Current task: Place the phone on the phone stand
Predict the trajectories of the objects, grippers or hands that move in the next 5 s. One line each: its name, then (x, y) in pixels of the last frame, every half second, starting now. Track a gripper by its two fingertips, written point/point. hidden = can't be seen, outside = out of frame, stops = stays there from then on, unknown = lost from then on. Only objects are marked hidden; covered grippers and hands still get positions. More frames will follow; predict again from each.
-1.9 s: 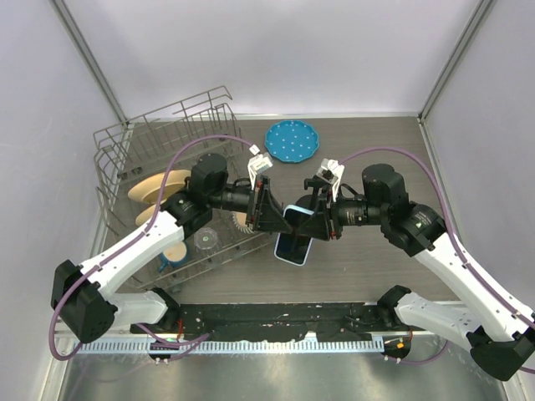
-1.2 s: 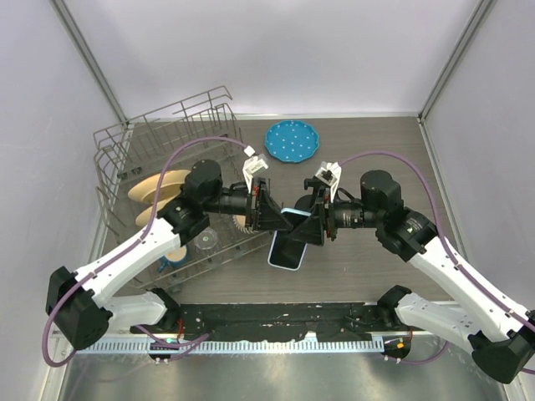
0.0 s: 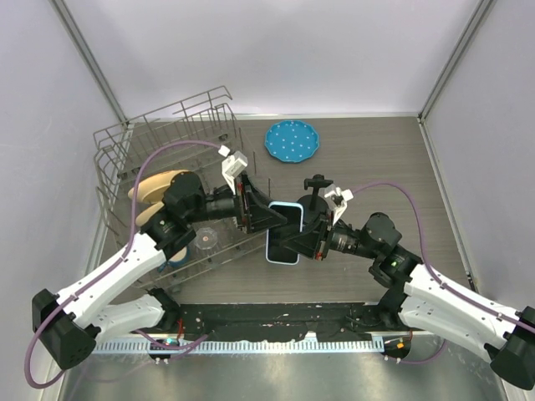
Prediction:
phone in light blue case: (284, 233) (287, 243) (287, 246) (275, 224) (260, 211) (262, 216) (264, 219) (266, 221) (275, 221) (295, 211) (313, 190)
robot's left gripper: (282, 208)/(286, 218) (290, 226)/(290, 229) (291, 230)/(291, 233) (276, 207)/(278, 210) (255, 194)/(257, 196) (258, 200)/(261, 202) (262, 203)/(264, 206) (264, 205)/(267, 207) (271, 209)/(274, 211) (304, 206)/(304, 210) (320, 179)/(320, 183)
robot's right gripper: (281, 241)/(282, 239) (287, 251)/(287, 248) (285, 254)/(286, 251) (298, 228)/(317, 223) (334, 210)/(353, 212) (329, 196)/(339, 195) (327, 190)/(335, 188) (330, 187)/(333, 187) (330, 186)/(334, 186) (326, 185)/(329, 183) (324, 184)/(327, 182)

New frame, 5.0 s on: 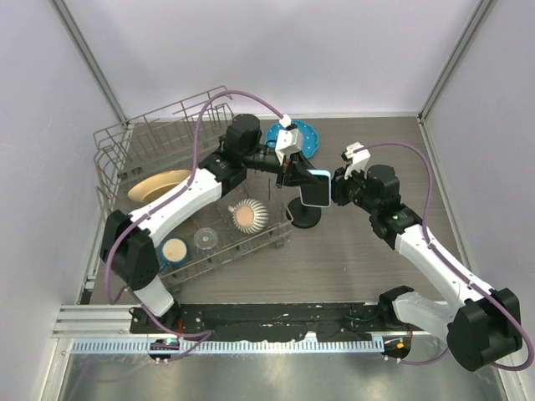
phone in light blue case: (315, 188) (323, 189) (322, 185) (320, 183) (319, 181) (319, 182) (319, 184) (336, 187) (337, 193) (331, 200) (319, 181)
black phone stand: (307, 205) (307, 205) (306, 203) (305, 201) (305, 199) (306, 198) (308, 198) (325, 203) (327, 210) (321, 216) (310, 199)
robot's left gripper: (321, 178)/(320, 182) (330, 177)/(328, 180) (329, 172)/(327, 175) (325, 167)/(324, 169) (324, 167)/(323, 170) (326, 170)/(325, 173) (323, 172)/(323, 175) (341, 171)/(343, 174) (344, 177)/(346, 180) (339, 186)/(341, 189) (318, 153)/(321, 156)
robot's right gripper: (324, 184)/(326, 183) (322, 183)/(325, 182) (321, 182)/(324, 180) (320, 181)/(323, 179) (323, 180)/(325, 179) (323, 180)/(326, 179) (329, 179)/(331, 178) (350, 187)/(353, 187) (349, 196)/(351, 196) (343, 206)/(353, 207) (316, 222)/(329, 219)

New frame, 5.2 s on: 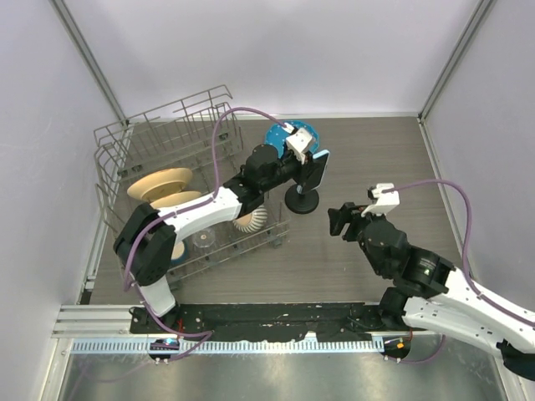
phone in light blue case: (313, 172) (310, 186) (312, 196) (310, 202) (319, 202) (326, 201) (326, 201) (328, 200) stops
black phone stand: (305, 190) (309, 198) (311, 209) (309, 218) (315, 222) (320, 223) (320, 223) (320, 224) (319, 230) (323, 229) (326, 227)
robot's left gripper: (318, 160)/(321, 162) (315, 177)/(316, 180) (320, 189)/(320, 192) (322, 195)/(321, 198) (328, 187)/(329, 200) (304, 184)/(309, 194) (312, 196)/(310, 203) (314, 197)/(313, 205) (315, 207)/(315, 208) (316, 196)/(320, 206) (290, 172)/(304, 180)
robot's right gripper: (330, 210)/(352, 209) (321, 196)/(338, 188) (312, 200)/(323, 189) (309, 203)/(315, 195) (322, 204)/(327, 200) (330, 203)/(335, 200) (328, 204)/(334, 200) (330, 202)/(336, 199) stops

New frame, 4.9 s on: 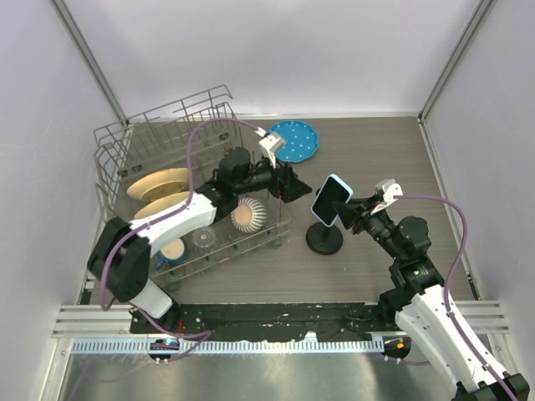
phone in light blue case: (332, 200) (328, 201) (328, 205) (329, 211) (329, 215) (328, 215) (324, 213) (325, 209) (330, 201) (323, 209) (329, 209)
robot's left gripper: (298, 177)/(311, 188) (272, 162)/(289, 170) (267, 166)/(285, 178) (257, 170)/(274, 184) (258, 171)/(276, 186) (260, 172)/(279, 189) (259, 173)/(280, 192) (256, 173)/(278, 193) (258, 175)/(280, 197) (260, 177)/(281, 200) (261, 179)/(283, 201)
robot's right gripper: (334, 202)/(340, 199) (329, 202)/(335, 199) (332, 207)/(338, 205) (324, 220)/(339, 215) (326, 214)/(342, 209) (328, 208)/(339, 203) (328, 206)/(332, 204) (327, 204)/(331, 202) (338, 190)/(342, 188) (321, 206)/(323, 202) (335, 204)/(359, 193)

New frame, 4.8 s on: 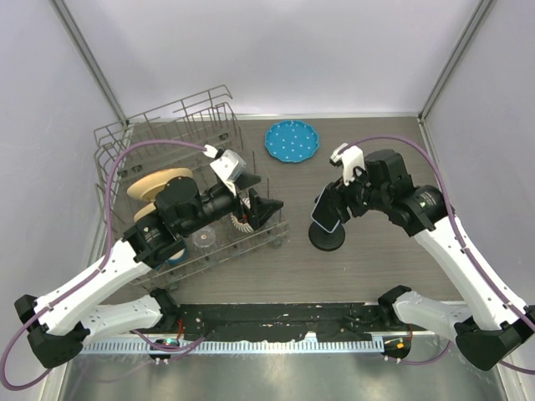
phone in light blue case: (329, 209) (329, 209) (329, 209) (328, 195) (323, 186) (323, 185) (323, 185) (323, 185) hidden hidden hidden
black phone stand: (327, 226) (327, 226) (327, 226) (326, 213) (321, 204) stops
robot's right gripper: (331, 208)/(348, 193) (331, 207)/(357, 201) (331, 205)/(339, 202) (329, 195)/(332, 192) (324, 181)/(326, 179) (329, 186)/(348, 174) (314, 186)/(341, 190) (312, 175)/(337, 193) (307, 164)/(330, 184) (317, 166)/(343, 182) (325, 167)/(352, 182)

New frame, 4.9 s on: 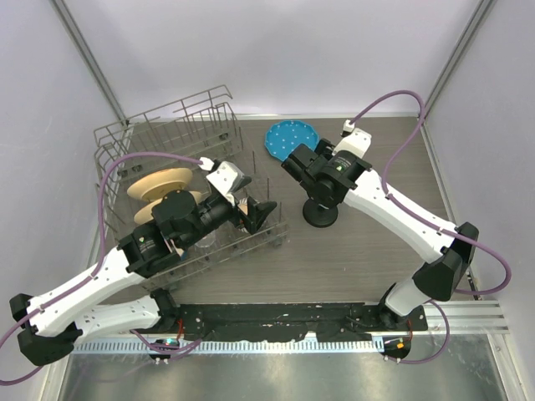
phone in light blue case: hidden hidden hidden (339, 185) hidden (382, 121) (377, 106) (375, 101) (376, 101) (377, 102) (383, 109)
black phone stand: (320, 204) (320, 204) (324, 204) (341, 203) (379, 176) (374, 146) (369, 130) (367, 124) (367, 125) (368, 125) (373, 131)
robot's right gripper: (325, 167)/(351, 182) (323, 169)/(349, 183) (324, 170)/(351, 182) (337, 166)/(366, 169) (373, 137)/(402, 140) (376, 99)/(402, 103) (370, 84)/(395, 85) (370, 84)/(395, 85) (370, 85)/(395, 85) (370, 85)/(396, 85) (376, 80)/(402, 81)

